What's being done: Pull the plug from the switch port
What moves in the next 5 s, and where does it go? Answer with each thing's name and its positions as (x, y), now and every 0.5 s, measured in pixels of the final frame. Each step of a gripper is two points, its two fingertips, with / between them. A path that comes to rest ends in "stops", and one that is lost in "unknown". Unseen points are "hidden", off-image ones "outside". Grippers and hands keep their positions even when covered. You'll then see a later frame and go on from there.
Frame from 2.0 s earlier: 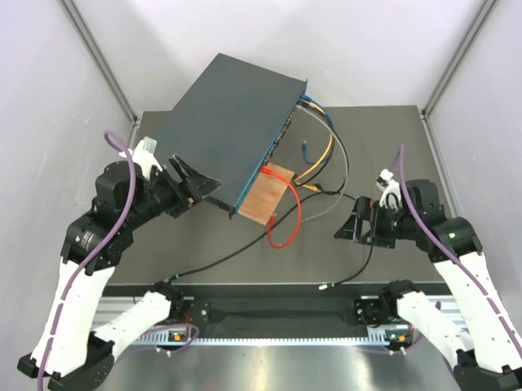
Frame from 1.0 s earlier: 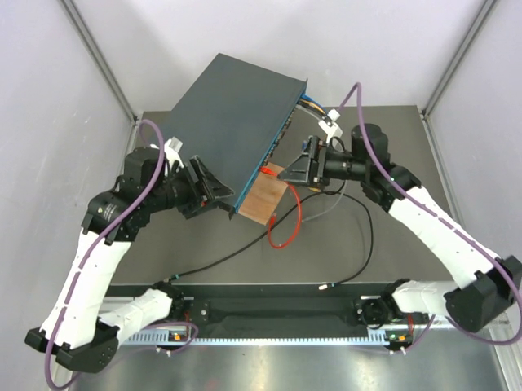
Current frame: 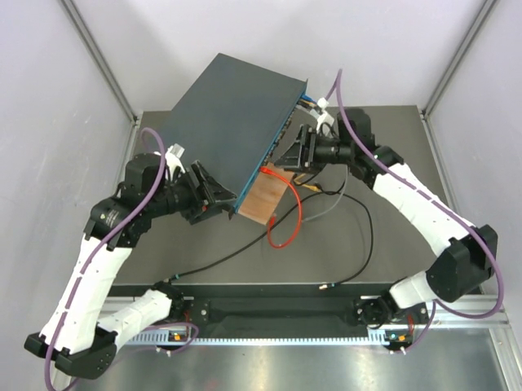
robot's right gripper: (274, 164)/(283, 168) (266, 162)/(270, 167) (262, 164)/(265, 168) (267, 166)/(273, 169) (262, 168)/(266, 172) (260, 166)/(262, 169) (260, 171)/(262, 174) (259, 168)/(260, 170) (258, 169)/(259, 170) (264, 170)/(264, 170) (265, 169)/(266, 171)

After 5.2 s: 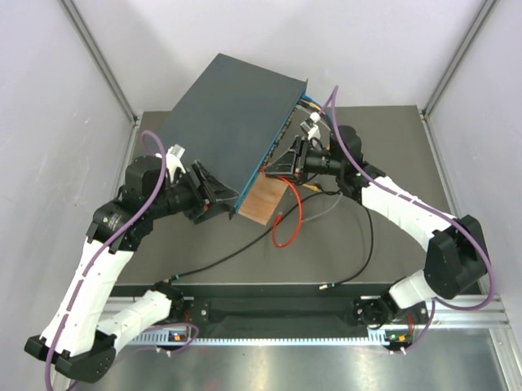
red network cable: (286, 209) (286, 210) (285, 210) (285, 211) (283, 211) (285, 210) (291, 216) (347, 224) (410, 219) (400, 214) (396, 209)
robot's left gripper: (226, 207)/(238, 194) (226, 207)/(238, 194) (226, 207)/(238, 194) (225, 207)/(238, 195) (225, 208)/(237, 195) (224, 208)/(236, 195) (223, 210)/(235, 197) (220, 205)/(232, 194) (229, 156)/(244, 144) (237, 157)/(255, 151) (229, 152)/(250, 151)
robot's right gripper: (264, 170)/(266, 173) (259, 169)/(261, 172) (258, 170)/(258, 170) (259, 170)/(260, 170) (259, 169)/(259, 169) (258, 168)/(258, 168) (264, 170)/(264, 170) (317, 164)/(318, 164) (399, 170)/(400, 170) (394, 179)/(396, 180) (397, 170)/(399, 172)

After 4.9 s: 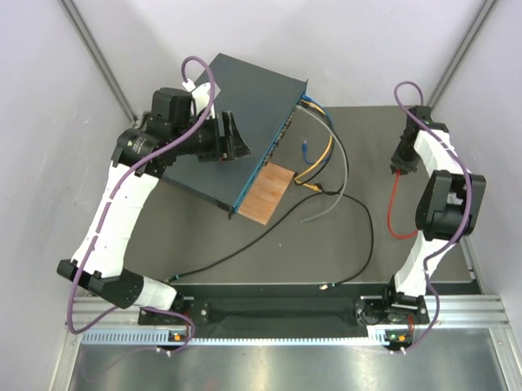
red network cable: (399, 210) (385, 204) stops
robot's left gripper: (230, 153)/(250, 152) (231, 142)/(251, 141) (232, 143)/(251, 142) (225, 137)/(247, 136) (222, 135)/(244, 135) (220, 137)/(242, 137) (218, 142)/(240, 142) (218, 152)/(239, 153) (222, 155)/(242, 154) stops
robot's right gripper: (396, 174)/(398, 175) (384, 146)/(403, 154) (303, 99)/(311, 109) (298, 101)/(300, 107) (299, 103)/(300, 109) (298, 106)/(299, 112) (296, 105)/(297, 111) (302, 107)/(302, 113) (298, 105)/(299, 109) (297, 100)/(298, 102) (297, 100)/(298, 105)

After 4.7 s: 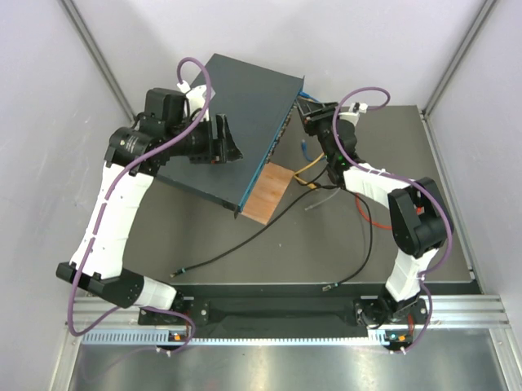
robot's left gripper: (222, 157)/(242, 156) (223, 157)/(243, 157) (224, 160)/(244, 160) (225, 163)/(244, 162) (225, 164)/(244, 163) (225, 164)/(244, 164) (225, 165)/(244, 165) stops

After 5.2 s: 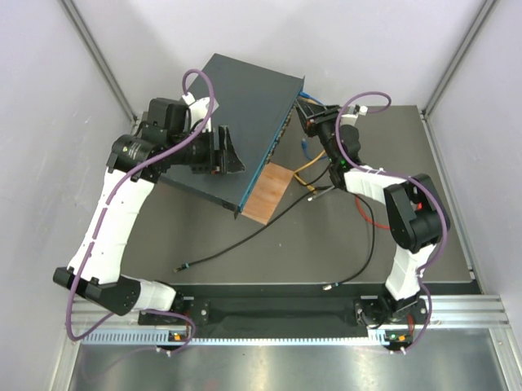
grey network cable: (334, 154) (334, 154) (334, 154) (334, 153) (334, 153) (334, 153) (337, 148) (338, 147) (338, 158) (349, 154) (377, 166)
robot's right gripper: (296, 100)/(296, 104) (296, 102)/(296, 106) (296, 104)/(296, 104) (295, 103)/(295, 103) (295, 102)/(295, 103) (295, 102)/(294, 103) (294, 101)/(294, 102) (296, 103)/(296, 104) (299, 112)/(299, 113) (306, 119)/(307, 120) (381, 119)/(381, 120)

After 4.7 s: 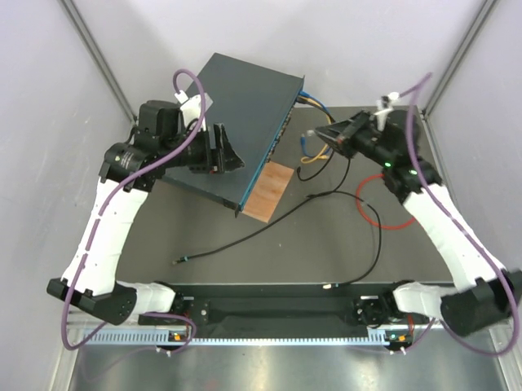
grey network cable: (362, 156) (390, 176) (409, 194) (406, 196) stops
robot's right gripper: (318, 129)/(318, 130) (395, 127)/(395, 128) (372, 152)/(373, 156) (359, 138)/(365, 150) (324, 94)/(326, 101) (301, 101)/(302, 107) (299, 99)/(300, 104) (300, 99)/(300, 104) (299, 98)/(299, 103) (298, 97)/(298, 101) (296, 98)/(296, 99)

